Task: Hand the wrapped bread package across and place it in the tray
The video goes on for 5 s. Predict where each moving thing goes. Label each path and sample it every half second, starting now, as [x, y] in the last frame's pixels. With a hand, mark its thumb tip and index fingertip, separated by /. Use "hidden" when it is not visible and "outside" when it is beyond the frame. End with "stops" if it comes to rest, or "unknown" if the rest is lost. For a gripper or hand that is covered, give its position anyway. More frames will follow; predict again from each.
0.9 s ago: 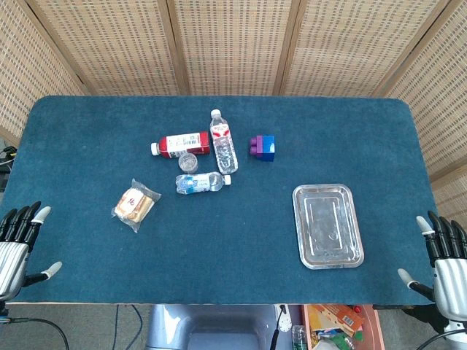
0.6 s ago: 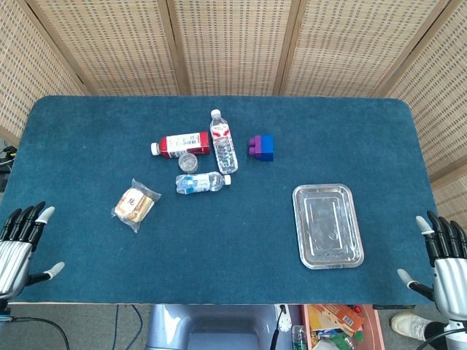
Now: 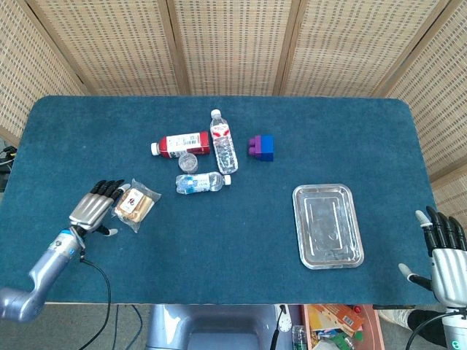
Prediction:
wrapped bread package: [136, 205] [134, 204] [166, 213] [212, 223] [239, 230] [239, 230] [239, 230] [239, 231] [271, 208] [318, 206] [326, 208]
left robot hand: [116, 231]/[129, 186] [128, 218]/[142, 185] [153, 230]/[175, 193] [193, 236]/[226, 196] [197, 228]/[221, 185] [103, 226]/[104, 174] [64, 230]/[53, 176] [63, 233]/[52, 179] [66, 234]/[56, 180] [72, 235]/[65, 182] [75, 237]/[69, 183]
right robot hand: [400, 265]/[417, 212] [402, 263]/[421, 210] [401, 263]/[420, 210] [398, 262]/[414, 209] [378, 258]/[385, 209] [310, 244]/[299, 219] [253, 243]/[236, 228] [234, 242]/[220, 228] [266, 217]/[252, 202] [303, 225]/[291, 214] [310, 227]/[292, 212]

